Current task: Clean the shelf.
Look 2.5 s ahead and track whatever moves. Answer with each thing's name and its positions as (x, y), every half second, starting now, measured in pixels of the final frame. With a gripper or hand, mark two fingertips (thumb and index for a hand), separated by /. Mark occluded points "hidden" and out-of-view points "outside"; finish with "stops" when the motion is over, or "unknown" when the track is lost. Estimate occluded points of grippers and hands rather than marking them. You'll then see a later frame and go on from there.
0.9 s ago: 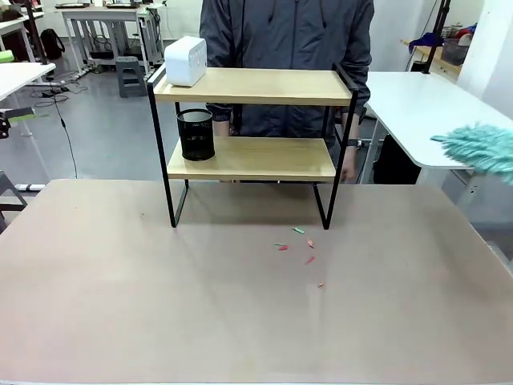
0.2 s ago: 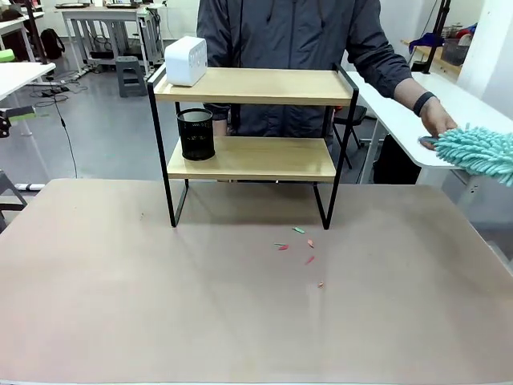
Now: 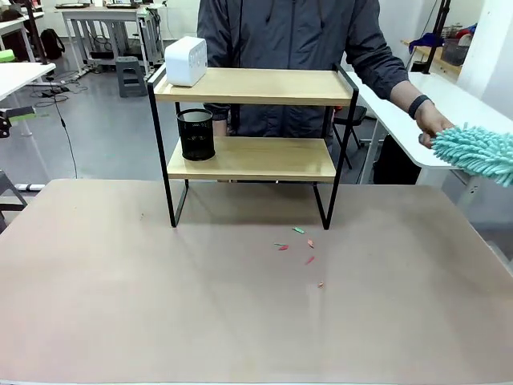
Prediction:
teal fluffy duster: (477, 152) (475, 151) (463, 139) (396, 104) (330, 68) (277, 40)
hand on the right: (428, 146)/(446, 144) (427, 143)/(444, 142) (408, 140)/(422, 138) (365, 126)/(375, 127) (322, 112)/(327, 117) (287, 101)/(289, 108)
robot's left gripper: (11, 56)/(34, 109) (11, 56)/(34, 109) (12, 56)/(36, 110) (72, 111)/(88, 169) (87, 120)/(100, 178) (84, 119)/(97, 176)
robot's right gripper: (500, 167)/(499, 159) (505, 181)/(501, 143) (499, 170)/(497, 126) (428, 147)/(440, 88) (380, 168)/(389, 110) (393, 159)/(404, 99)

